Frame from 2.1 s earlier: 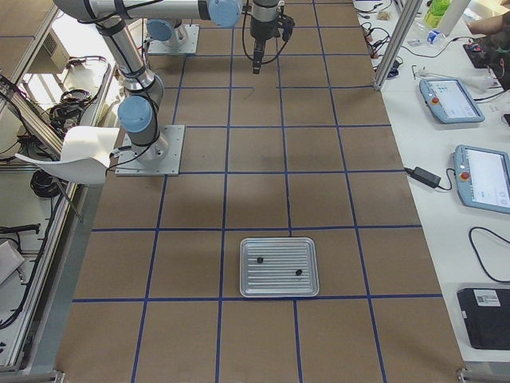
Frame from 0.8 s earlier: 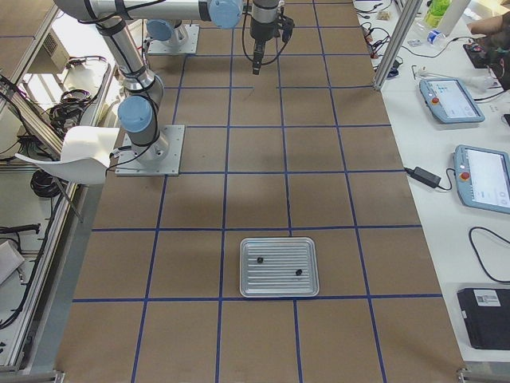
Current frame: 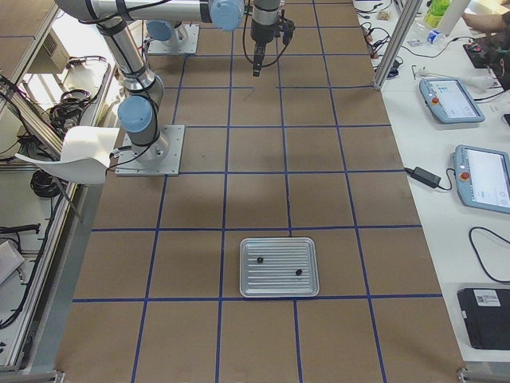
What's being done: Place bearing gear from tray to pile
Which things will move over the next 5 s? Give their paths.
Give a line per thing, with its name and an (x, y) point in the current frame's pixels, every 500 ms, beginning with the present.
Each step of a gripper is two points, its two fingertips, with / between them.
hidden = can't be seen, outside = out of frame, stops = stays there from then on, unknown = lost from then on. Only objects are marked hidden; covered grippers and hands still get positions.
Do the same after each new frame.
robot's right gripper: (259, 60)/(256, 75) (260, 62)/(258, 78) (264, 78)/(263, 96) (269, 117)/(273, 137) (276, 167)/(285, 189) (289, 207)/(302, 230) (297, 238)/(311, 262) (297, 252)/(311, 276) (295, 259)/(306, 281) stops

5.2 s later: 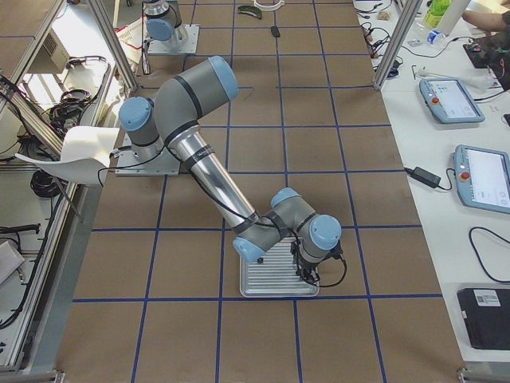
small black bearing gear: (299, 272) (300, 252) (302, 231) (298, 187) (289, 121) (283, 96) (277, 76) (271, 61) (264, 70) (260, 75) (258, 78)
robot's right gripper: (296, 263)/(303, 277) (298, 269)/(300, 272) (296, 243)/(297, 247) (302, 180)/(303, 184) (290, 116)/(290, 119) (282, 70)/(282, 73) (275, 51)/(275, 53) (271, 59)/(271, 61) (263, 69)/(263, 71) (259, 73)/(260, 75) (259, 75)/(259, 77)

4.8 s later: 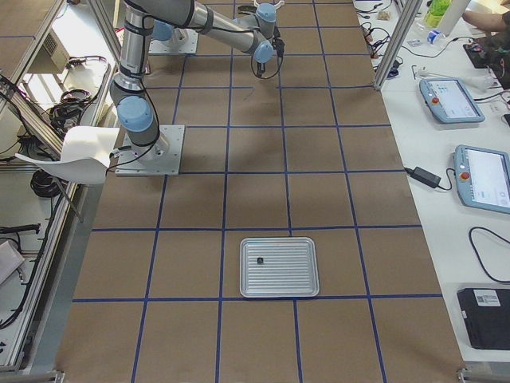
small black bearing gear: (258, 77) (257, 78) hidden hidden hidden (256, 81) (258, 73) (261, 62) (261, 50) (258, 39) (256, 29)
robot's left gripper: outside outside/(268, 3) (266, 23)/(266, 33) (261, 42)/(261, 53) (260, 63)/(260, 74) (257, 71)/(257, 82) (257, 77)/(257, 79) (263, 65)/(263, 67) (263, 39)/(263, 41) (260, 27)/(259, 29) (256, 28)/(255, 29)
robot's right gripper: (259, 74)/(259, 76) (259, 73)/(259, 78) (260, 64)/(261, 78) (258, 82)/(262, 97) (261, 116)/(266, 133) (257, 155)/(261, 176) (259, 202)/(263, 226) (262, 236)/(268, 261) (261, 247)/(268, 271) (260, 249)/(265, 268) (260, 251)/(264, 266)

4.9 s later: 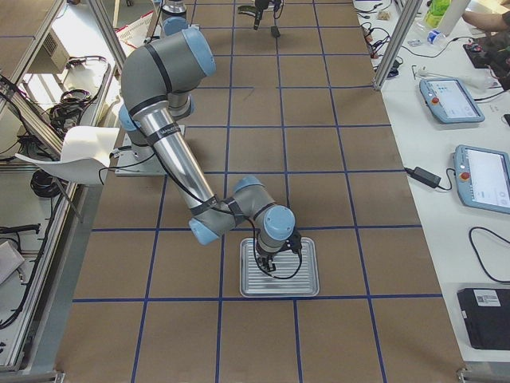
small black bearing gear: (260, 260) (260, 260) (263, 252) (269, 240) (273, 222) (273, 174) (273, 126) (272, 83) (266, 76) (262, 77) (260, 77)
robot's left gripper: (256, 28)/(255, 29) (260, 20)/(258, 27) outside/(266, 7) outside/(267, 2) outside outside stops
robot's right gripper: (260, 251)/(264, 266) (260, 252)/(263, 266) (260, 256)/(262, 262) (261, 254)/(263, 260) (274, 210)/(276, 216) (283, 151)/(285, 156) (279, 100)/(280, 105) (272, 78)/(272, 82) (266, 73)/(266, 76) (261, 72)/(261, 76) (261, 72)/(261, 78)

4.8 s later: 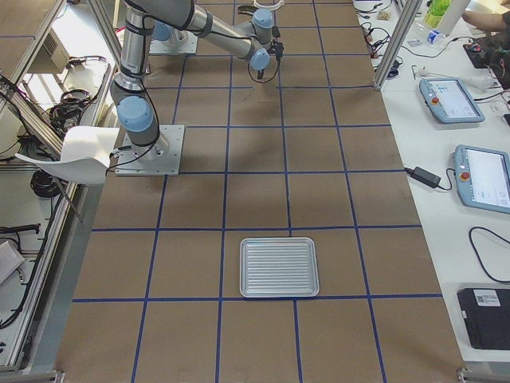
robot's left gripper: outside outside (269, 17)/(269, 28) (266, 48)/(266, 60) (260, 65)/(260, 78) (261, 70)/(261, 82) (260, 76)/(260, 81) (263, 74)/(263, 77) (269, 51)/(269, 54) (268, 29)/(268, 33) (260, 23)/(259, 26)
robot's right gripper: (260, 73)/(260, 77) (264, 68)/(264, 81) (271, 78)/(274, 92) (267, 81)/(268, 97) (260, 65)/(261, 81) stops

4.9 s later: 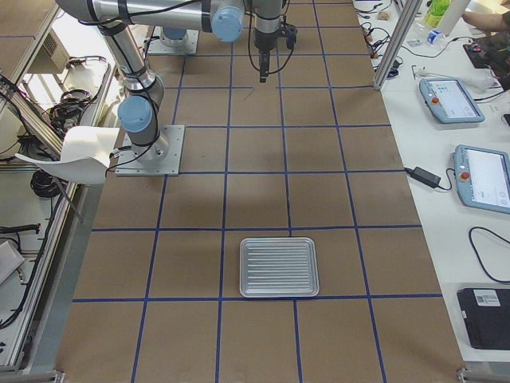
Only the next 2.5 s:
robot's left gripper: (261, 23)/(260, 26) (258, 20)/(257, 23) (257, 21)/(255, 24) (259, 16)/(256, 23) (261, 3)/(258, 11) outside

